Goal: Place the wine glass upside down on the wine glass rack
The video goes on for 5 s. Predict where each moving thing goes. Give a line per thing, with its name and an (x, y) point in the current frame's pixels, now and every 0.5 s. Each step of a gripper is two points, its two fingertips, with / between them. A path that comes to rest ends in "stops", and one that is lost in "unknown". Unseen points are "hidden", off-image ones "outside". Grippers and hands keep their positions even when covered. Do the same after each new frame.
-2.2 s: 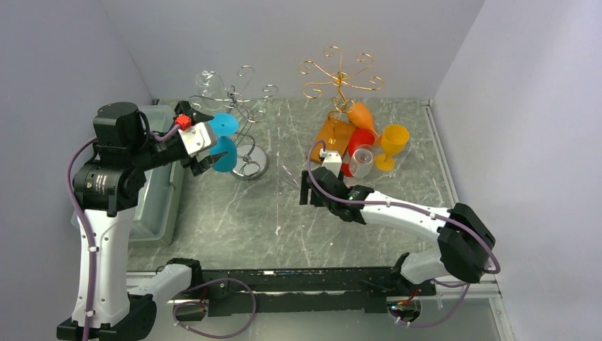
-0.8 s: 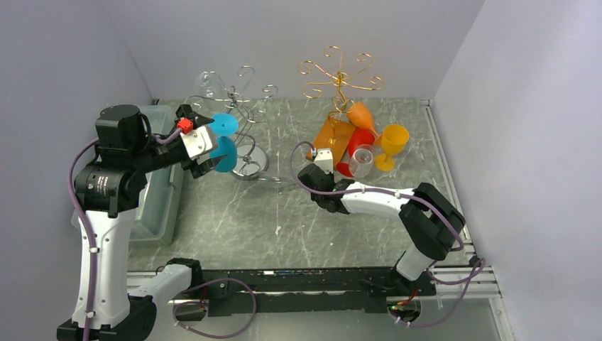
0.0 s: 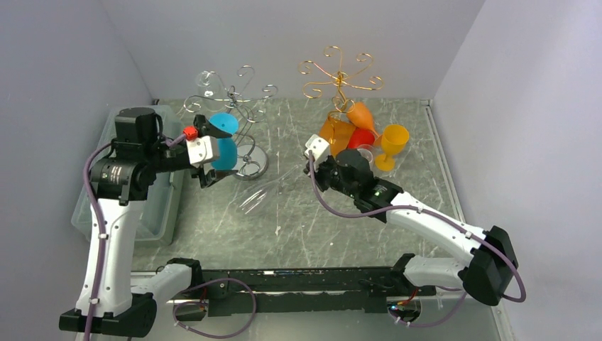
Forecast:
clear champagne flute: (266, 192) (246, 217) (243, 225) (250, 228) (248, 210) (249, 195) (252, 184) (257, 172) (280, 145) (275, 131) (268, 128)
robot's left gripper: (232, 136)/(238, 170) (251, 151)/(251, 184) (257, 162)/(254, 186) (258, 183)/(258, 183) (250, 167)/(250, 167) (245, 161)/(245, 161) (245, 156)/(245, 156) (244, 136)/(247, 165) (231, 119)/(243, 157) (213, 109)/(234, 147) (199, 100)/(226, 137)
robot's right gripper: (305, 169)/(305, 169) (275, 178)/(275, 178) (266, 180)/(266, 180) (263, 181)/(263, 181) (275, 178)/(292, 147) (264, 206)/(275, 178) (248, 211)/(258, 185) (251, 193)/(260, 178) (275, 164)/(286, 152) (273, 153)/(284, 142) (266, 148)/(276, 137)

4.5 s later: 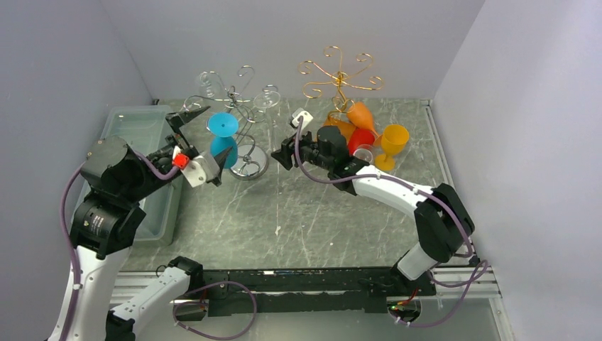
clear champagne flute: (275, 130) (267, 128) (260, 131) (258, 136) stops
robot's left gripper: (211, 107)/(233, 145) (199, 100)/(226, 137) (197, 96)/(225, 130) (197, 96)/(224, 129) (197, 94)/(224, 127) (197, 93)/(224, 125) (199, 93)/(226, 124) (211, 84)/(234, 102) (213, 91)/(230, 104) (214, 97)/(229, 111) (211, 85)/(226, 97)
robot's right gripper: (272, 153)/(283, 142) (266, 148)/(276, 138) (261, 153)/(269, 141) (263, 160)/(271, 148) (265, 161)/(273, 148) (264, 157)/(274, 145) (259, 164)/(275, 146) (276, 154)/(295, 136) (282, 87)/(301, 78) (271, 89)/(289, 82) (270, 88)/(282, 84)

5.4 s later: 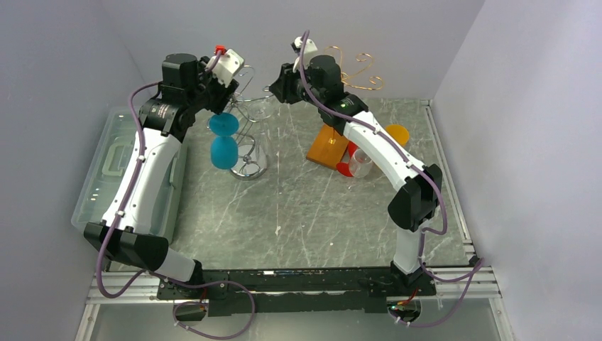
blue wine glass: (224, 141) (223, 143) (212, 133) (220, 141) (220, 141) (219, 140) (219, 141) (219, 139) (217, 136) stops
robot's left gripper: (214, 84)/(229, 96) (220, 87)/(232, 97) (212, 81)/(222, 89) (215, 83)/(223, 91) (207, 83)/(223, 98) (158, 89)/(180, 105) (164, 101)/(184, 117) (170, 98)/(190, 111) (169, 93)/(188, 104) (171, 82)/(190, 93) (169, 101)/(190, 115)
robot's right gripper: (270, 89)/(276, 87) (275, 88)/(277, 87) (275, 108)/(275, 108) (279, 102)/(283, 100) (270, 81)/(286, 77) (268, 88)/(281, 86) (267, 89)/(278, 86) (269, 92)/(276, 91) stops

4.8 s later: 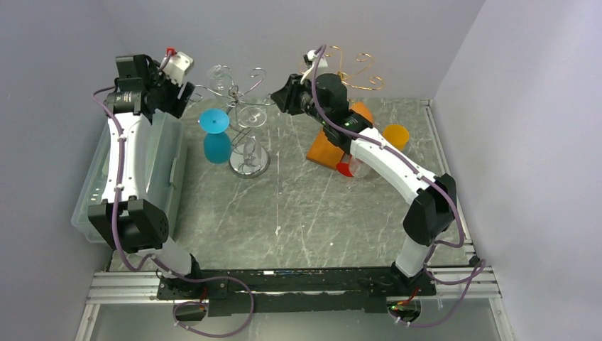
clear champagne flute: (254, 143) (252, 143) (247, 144) (241, 144) (235, 144) stops
blue wine glass: (216, 136) (215, 134) (210, 132) (205, 129) (202, 123) stops
clear wine glass: (224, 89) (225, 89) (229, 88) (235, 88) (242, 87) (247, 87) stops
robot's left gripper: (166, 91)/(187, 105) (175, 93)/(196, 106) (181, 92)/(200, 102) (182, 86)/(200, 96) (180, 71)/(199, 83) (183, 64)/(203, 79) (176, 59)/(201, 77) (163, 54)/(191, 73) (145, 43)/(181, 63) (173, 90)/(203, 109) (177, 108)/(204, 126)
robot's right gripper: (271, 96)/(278, 95) (271, 96)/(278, 95) (271, 99)/(277, 99) (269, 105)/(273, 105) (265, 112)/(269, 112) (264, 114)/(274, 112) (281, 113)/(295, 112) (311, 102)/(339, 102) (372, 109)/(401, 118) (394, 121)/(414, 129) (381, 135)/(395, 141)

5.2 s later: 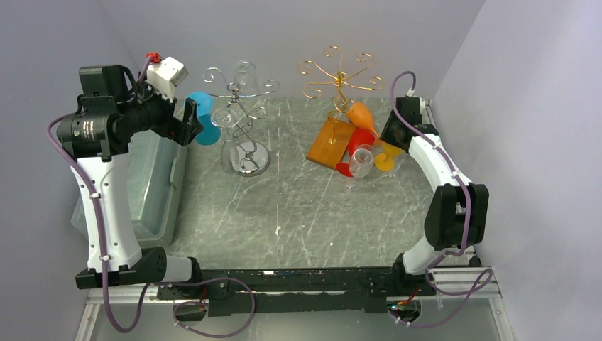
yellow wine glass: (391, 146) (388, 128) (362, 91) (307, 87) (264, 92) (254, 109) (244, 136) (238, 143) (237, 137) (273, 118) (285, 115)
robot's left gripper: (175, 109)/(203, 127) (180, 109)/(206, 129) (197, 101)/(219, 122) (213, 106)/(232, 127) (217, 102)/(236, 120) (224, 103)/(224, 103) (215, 101)/(215, 101) (217, 106)/(217, 106) (216, 102)/(218, 107) (198, 79)/(221, 119) (191, 101)/(217, 131)
robot's right gripper: (384, 137)/(391, 140) (416, 124)/(416, 124) (386, 88)/(386, 88) (287, 87)/(287, 87) (271, 88)/(271, 88) (261, 116)/(266, 112) (294, 123)/(314, 100) (240, 163)/(254, 140) (238, 168)/(247, 152) (277, 140)/(293, 128) (283, 144)/(299, 134)

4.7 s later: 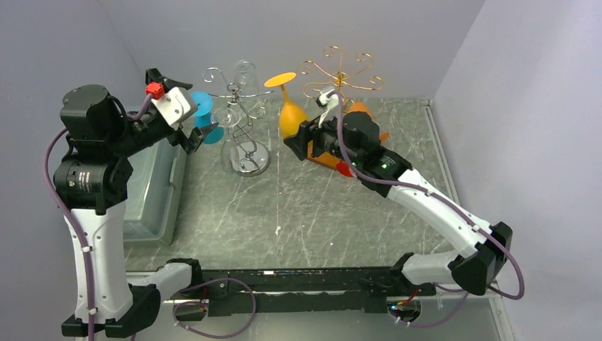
yellow wine glass: (291, 109) (281, 118) (272, 120) (265, 123) (264, 130) (268, 133) (268, 132) (262, 130) stops
robot's left gripper: (193, 87)/(218, 123) (188, 107)/(214, 134) (183, 111)/(210, 138) (179, 109)/(207, 134) (175, 109)/(203, 133) (173, 110)/(202, 133) (174, 109)/(203, 132) (177, 112)/(206, 135) (182, 116)/(209, 139) (184, 121)/(211, 143) (187, 120)/(212, 143)
robot's right gripper: (285, 139)/(302, 129) (280, 144)/(296, 135) (271, 145)/(286, 135) (264, 149)/(278, 137) (262, 156)/(275, 144) (265, 157)/(278, 147) (263, 160)/(282, 146) (282, 150)/(303, 134) (331, 76)/(358, 73) (340, 91)/(361, 89) (358, 127)/(379, 127)

